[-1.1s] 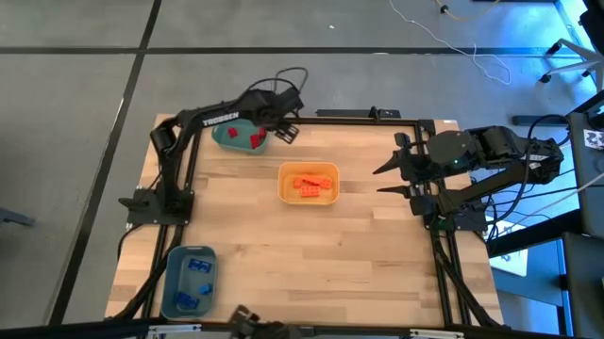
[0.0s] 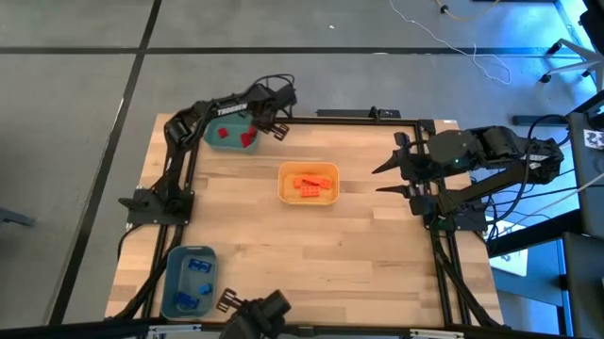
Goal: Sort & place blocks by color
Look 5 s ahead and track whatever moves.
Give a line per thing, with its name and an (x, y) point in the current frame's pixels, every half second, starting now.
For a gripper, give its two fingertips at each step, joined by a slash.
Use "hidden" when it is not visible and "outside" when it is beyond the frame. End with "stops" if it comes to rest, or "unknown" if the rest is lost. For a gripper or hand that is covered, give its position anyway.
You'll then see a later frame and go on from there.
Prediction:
robot's left gripper: (264, 128)/(264, 128) (259, 123)/(259, 123) (266, 121)/(266, 121) (233, 135)/(233, 135) (202, 140)/(202, 140) (192, 148)/(192, 148) (188, 153)/(188, 153) (206, 169)/(206, 169) (227, 183)/(227, 183) (238, 193)/(238, 193) (239, 195)/(239, 195)
robot's right gripper: (376, 190)/(373, 174) (376, 190)/(373, 174) (378, 187)/(376, 177) (395, 176)/(395, 176) (431, 159)/(431, 159) (455, 151)/(455, 151) (459, 156)/(459, 156) (442, 164)/(442, 164) (409, 181)/(409, 181) (383, 198)/(383, 198) (380, 200)/(380, 200)

